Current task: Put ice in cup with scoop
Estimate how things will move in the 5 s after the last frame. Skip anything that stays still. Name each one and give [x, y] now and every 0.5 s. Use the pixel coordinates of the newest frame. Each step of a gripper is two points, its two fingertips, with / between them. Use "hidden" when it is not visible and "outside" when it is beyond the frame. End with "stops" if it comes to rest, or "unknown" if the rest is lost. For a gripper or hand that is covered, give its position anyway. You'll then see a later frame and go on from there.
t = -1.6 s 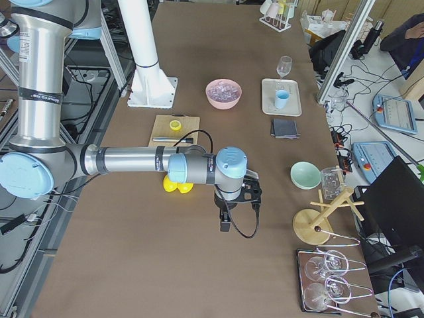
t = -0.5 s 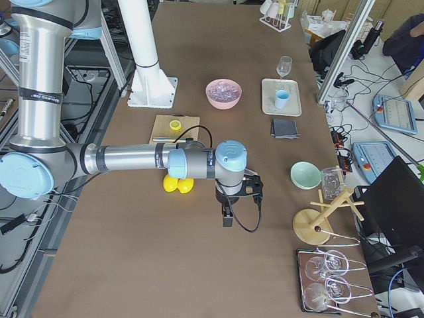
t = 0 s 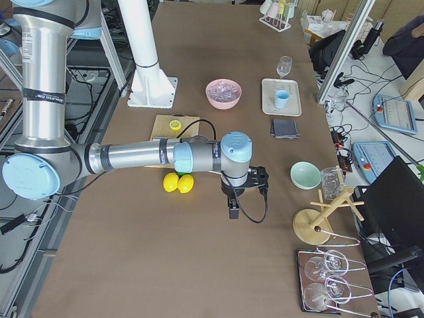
robot's left gripper: [239, 1]/[234, 5] [243, 4]/[236, 8] [243, 21]/[233, 23] [241, 42]/[229, 43] [248, 49]/[235, 49] [240, 56]/[227, 55] [235, 64]/[222, 62] [229, 72]/[216, 69] [230, 78]/[217, 74] [235, 70]/[222, 67] [228, 68]/[215, 65]
robot's right gripper: [230, 194]/[232, 216] [230, 168]/[231, 187] [224, 155]/[227, 173] [222, 167]/[222, 185] [222, 167]/[221, 184] [225, 167]/[223, 184] [220, 166]/[218, 182] [217, 165]/[215, 180] [216, 165]/[215, 178] [216, 167]/[215, 176] [215, 169]/[214, 177]

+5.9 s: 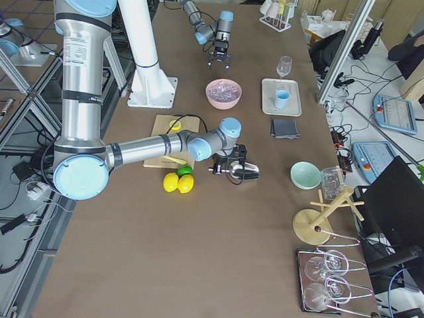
metal scoop: [241, 170] [243, 157] [245, 144] [244, 130] [235, 114] [227, 98] [223, 92] [223, 91] stops
robot's left gripper: [225, 73]/[211, 70] [220, 77]/[207, 74] [225, 76]/[212, 73] [230, 76]/[216, 75] [231, 80]/[217, 79] stops
robot's right gripper: [214, 169]/[214, 173] [218, 156]/[219, 160] [222, 152]/[223, 155] [223, 139]/[225, 142] [221, 121]/[224, 123] [212, 102]/[216, 103] [209, 88]/[214, 90] stops

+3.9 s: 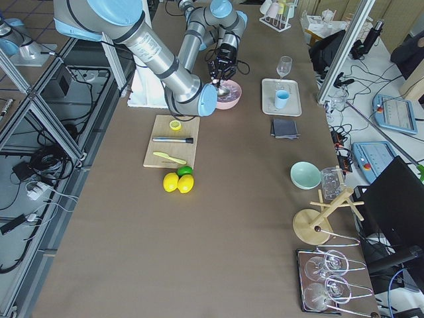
robot's right gripper: [212, 87]/[216, 88] [211, 88]/[215, 89] [211, 86]/[215, 87] [212, 86]/[216, 87] [214, 88]/[218, 89] [216, 90]/[219, 91] [214, 92]/[218, 93] [214, 97]/[218, 97] [214, 98]/[218, 99] [215, 98]/[219, 99] [215, 103]/[219, 103]

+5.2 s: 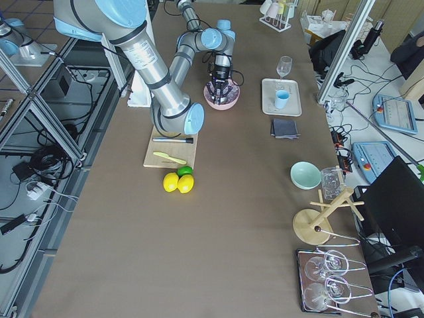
metal scoop: [221, 94] [220, 94] [220, 94] [222, 94] [225, 94] [228, 94] [227, 93] [226, 91] [226, 90] [228, 88] [233, 84]
robot's right gripper: [214, 104]/[218, 105] [213, 108]/[217, 108] [212, 108]/[216, 109] [213, 109]/[216, 110] [218, 110]/[222, 111] [220, 110]/[224, 110] [220, 106]/[224, 107] [219, 105]/[223, 105] [219, 104]/[223, 104] [221, 103]/[225, 103] [223, 102]/[227, 103]

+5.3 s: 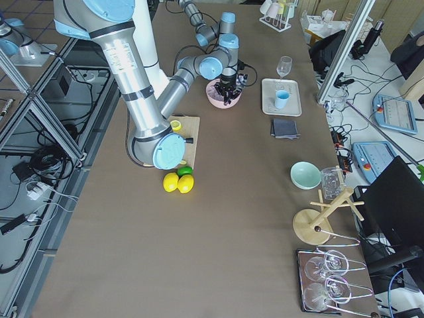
metal scoop: [236, 82] [247, 80] [255, 81] [262, 85] [267, 84] [271, 79] [274, 75] stops
robot's left gripper: [228, 76]/[215, 74] [227, 70]/[213, 67] [227, 57]/[213, 55] [225, 41]/[213, 39] [226, 28]/[216, 27] [232, 16]/[223, 18] [235, 5]/[228, 10] outside/[231, 3] stops
robot's right gripper: [225, 102]/[229, 103] [231, 98]/[234, 100] [231, 96]/[233, 98] [237, 94]/[239, 96] [243, 86]/[244, 89] [246, 78]/[247, 81] [250, 70]/[250, 73] stops

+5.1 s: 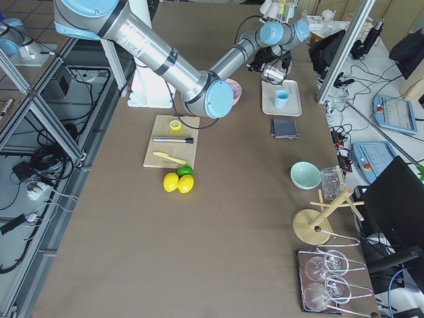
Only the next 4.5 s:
metal scoop: [272, 74] [271, 75] [271, 75] [271, 75] [271, 76] [270, 81] [269, 86] [265, 99] [259, 116] [253, 132]
robot's right gripper: [249, 67]/[249, 70] [249, 67]/[249, 70] [249, 66]/[249, 70] [250, 66]/[249, 69] [250, 64]/[249, 68] [249, 67]/[248, 70] [244, 79]/[244, 82] [234, 110]/[235, 113] [228, 130]/[229, 133] [226, 138]/[226, 141]

